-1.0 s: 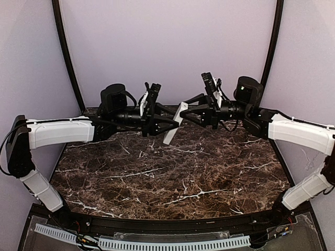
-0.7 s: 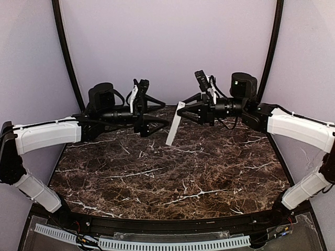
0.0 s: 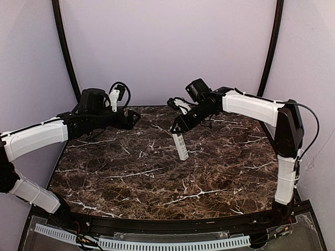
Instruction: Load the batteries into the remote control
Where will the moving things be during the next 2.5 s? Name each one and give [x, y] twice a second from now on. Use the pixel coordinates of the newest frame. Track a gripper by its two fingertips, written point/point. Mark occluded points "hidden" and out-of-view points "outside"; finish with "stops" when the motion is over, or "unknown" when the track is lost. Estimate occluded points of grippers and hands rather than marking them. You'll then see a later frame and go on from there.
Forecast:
white remote control: [179, 143] [180, 152] [180, 155] stops
robot's left gripper: [122, 112]/[140, 116] [122, 118]/[140, 123] [122, 123]/[140, 127] [121, 126]/[139, 130] [124, 121]/[141, 122] [121, 118]/[138, 118]
robot's right gripper: [172, 132]/[177, 130] [170, 143]/[175, 140] [168, 149]/[173, 146] [167, 152]/[173, 148] [164, 144]/[176, 138] [200, 128]/[213, 126]

